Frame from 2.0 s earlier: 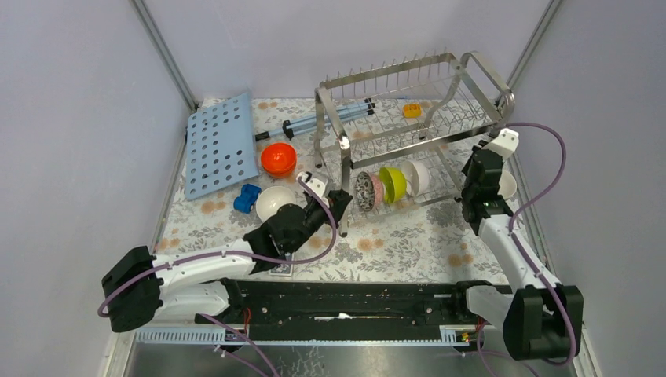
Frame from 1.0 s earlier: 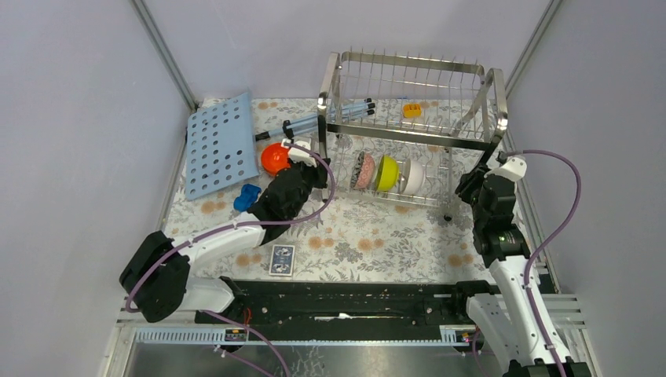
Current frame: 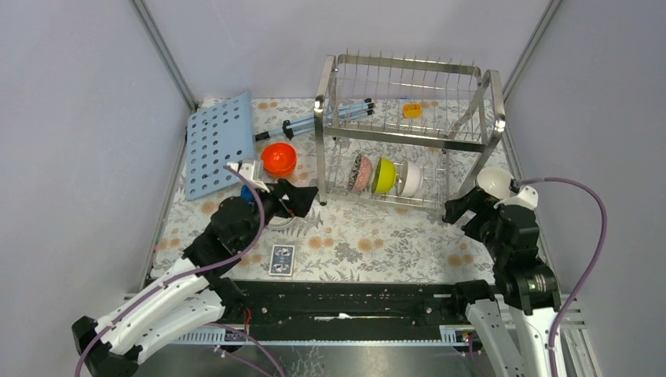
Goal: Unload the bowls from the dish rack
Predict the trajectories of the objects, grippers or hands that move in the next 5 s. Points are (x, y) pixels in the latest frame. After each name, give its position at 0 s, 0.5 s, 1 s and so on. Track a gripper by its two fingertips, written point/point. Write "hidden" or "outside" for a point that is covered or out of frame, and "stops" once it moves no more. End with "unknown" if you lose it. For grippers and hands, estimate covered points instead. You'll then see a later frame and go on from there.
robot's left gripper: (293, 185)/(318, 188) (325, 222)/(351, 230) (341, 187)/(364, 191) (346, 179)/(362, 183) (354, 176)/(368, 181) (352, 168)/(366, 175) (359, 169)/(367, 173) (364, 171)/(368, 173) (363, 172)/(367, 174) (358, 171)/(361, 173) (358, 167)/(360, 168)
robot's right gripper: (448, 202)/(475, 216) (424, 225)/(443, 237) (419, 225)/(436, 234) (414, 228)/(430, 233) (412, 230)/(429, 234) stops

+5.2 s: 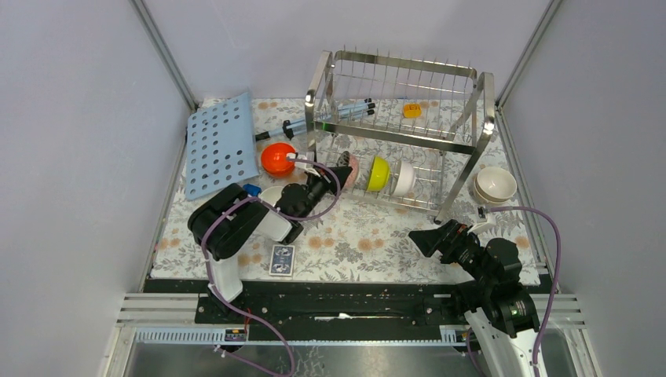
pink bowl with patterned interior: (348, 171) (348, 167) (349, 168) (340, 186) (328, 215) (329, 231) (333, 244) (339, 256) (343, 263) (345, 265) (355, 264)
robot's left gripper: (351, 166)/(351, 166) (351, 165)/(351, 165) (349, 158)/(349, 158) (338, 175)/(338, 175) (334, 218)/(334, 218) (336, 246)/(336, 246) (342, 267)/(342, 267) (347, 282)/(347, 282) (350, 288)/(350, 288) (351, 288)/(351, 289) (340, 256)/(354, 291)
robot's right gripper: (410, 232)/(427, 236) (410, 233)/(427, 236) (410, 233)/(427, 236) (412, 233)/(428, 235) (401, 228)/(418, 232) (375, 246)/(396, 243) (375, 242)/(398, 239) (357, 254)/(381, 242) (357, 255)/(377, 244) (360, 252)/(363, 251) (374, 253)/(374, 253)

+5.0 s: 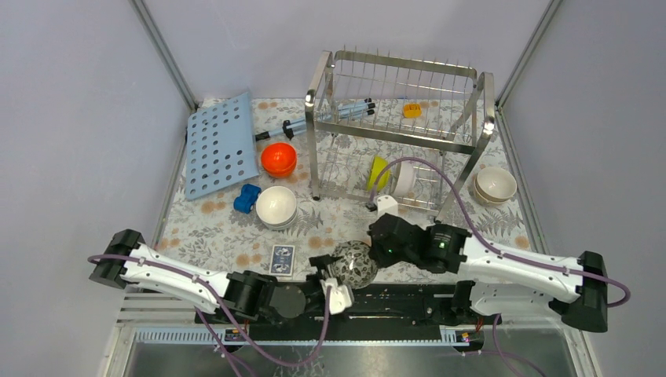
pink bowl with patterned interior: (354, 265) (371, 255) (368, 253) (364, 252) (360, 251) (350, 254) (325, 241) (322, 246) (320, 251) stops
robot's left gripper: (343, 259)/(354, 294) (326, 239)/(357, 251) (325, 244)/(352, 240) (336, 249)/(348, 249) (343, 247)/(343, 247) (335, 250)/(336, 250) (308, 240)/(309, 240) (304, 250)/(304, 250) (302, 253)/(306, 252) (298, 245)/(319, 242) (331, 201)/(355, 213)
robot's right gripper: (371, 253)/(371, 253) (392, 250)/(392, 250) (389, 249)/(389, 249) (383, 249)/(383, 249) (378, 249)/(378, 249) (363, 248)/(390, 250) (390, 244)/(412, 245) (382, 258)/(407, 257) (379, 259)/(403, 257) (382, 255)/(406, 252) (394, 236)/(418, 233)

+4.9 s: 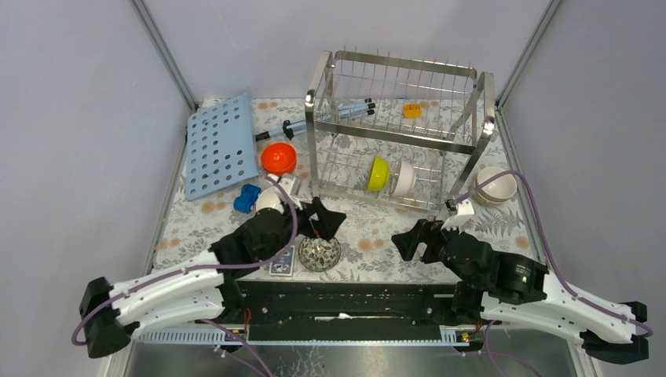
yellow-green bowl: (378, 174) (378, 174) (378, 174) (378, 174) (378, 174) (379, 174) (379, 174) (379, 173) (378, 173) (369, 181) (359, 190)
robot's left gripper: (320, 207)/(345, 214) (350, 180)/(373, 194) (358, 180)/(380, 191) (365, 174)/(384, 184) (367, 173)/(381, 179) (373, 177)/(383, 183) (381, 179)/(383, 180) (382, 178)/(383, 179) (384, 177)/(385, 178) (383, 172)/(383, 172) (376, 176)/(376, 176)

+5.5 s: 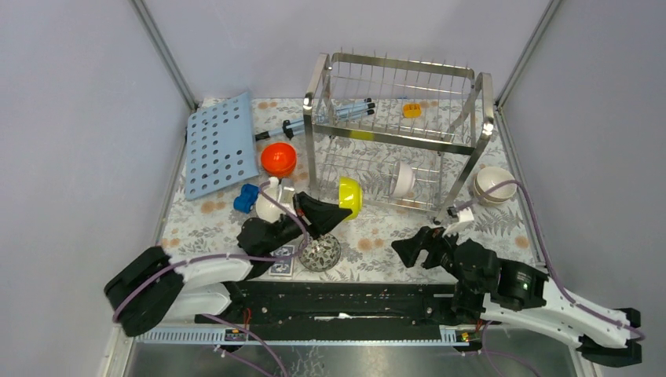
yellow-green bowl: (350, 198) (334, 212) (332, 226) (337, 241) (343, 265) (345, 270) (352, 271) (374, 263) (392, 256) (378, 257) (375, 260)
robot's left gripper: (352, 208)/(352, 208) (336, 231)/(336, 231) (337, 238)/(337, 238) (337, 257)/(337, 258) (338, 286)/(338, 286) (339, 290)/(339, 290) (344, 292)/(343, 295) (356, 262)/(354, 300) (348, 233)/(374, 257) (312, 245)/(340, 240) (311, 249)/(339, 244)
robot's right gripper: (393, 242)/(415, 238) (371, 243)/(395, 236) (379, 228)/(407, 223) (380, 220)/(409, 211) (360, 244)/(384, 233) (360, 260)/(374, 251) (367, 262)/(367, 262) (394, 253)/(394, 253) (412, 253)/(412, 253) (398, 257)/(398, 257) (393, 263)/(393, 263)

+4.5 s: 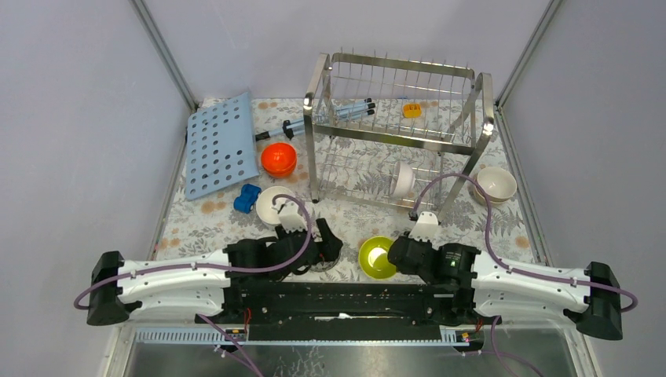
robot's left gripper: (313, 244)/(341, 241) (311, 249)/(339, 244) (311, 248)/(339, 243) (325, 231)/(351, 233) (374, 190)/(395, 203) (396, 184)/(409, 195) (402, 177)/(414, 187) (393, 174)/(410, 187) (396, 177)/(410, 186) (403, 185)/(408, 189) (408, 185)/(408, 185)
robot's right gripper: (399, 257)/(399, 257) (393, 262)/(393, 262) (386, 264)/(394, 266) (384, 254)/(405, 255) (395, 243)/(411, 240) (401, 241)/(415, 235) (403, 240)/(417, 233) stops

